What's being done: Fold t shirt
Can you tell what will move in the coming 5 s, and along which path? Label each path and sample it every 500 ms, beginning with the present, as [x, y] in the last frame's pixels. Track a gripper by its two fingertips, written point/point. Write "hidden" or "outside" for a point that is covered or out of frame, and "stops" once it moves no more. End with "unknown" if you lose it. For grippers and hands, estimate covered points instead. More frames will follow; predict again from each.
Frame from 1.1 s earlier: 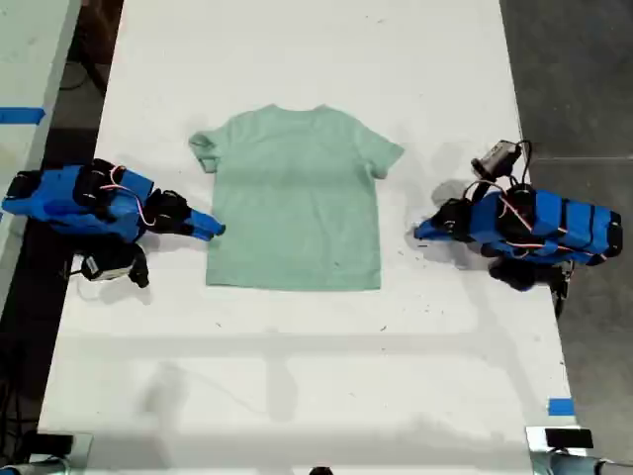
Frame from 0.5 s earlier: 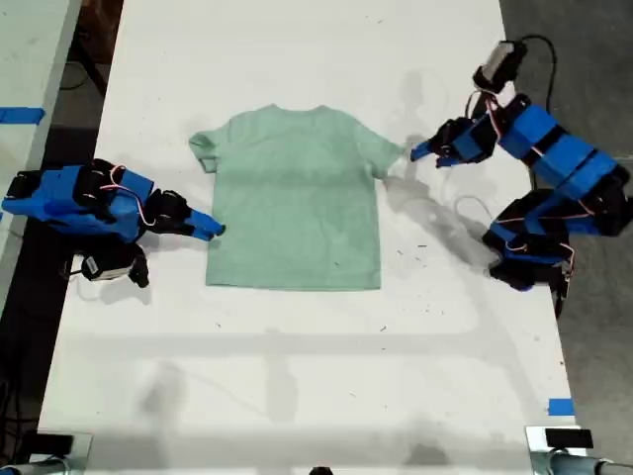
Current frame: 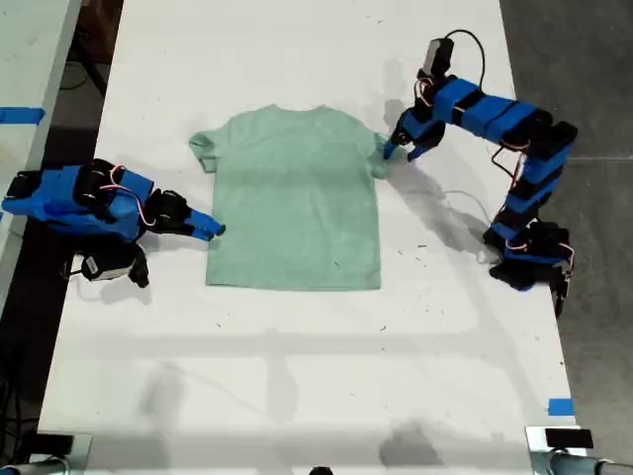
green t-shirt: [295, 195] [310, 194] [308, 197] stops
robot's right gripper: [406, 148]/[421, 153] [408, 145]/[410, 146] [345, 159]/[346, 160] [364, 128]/[378, 131] [404, 187]/[408, 188] [427, 247]/[428, 247] stops

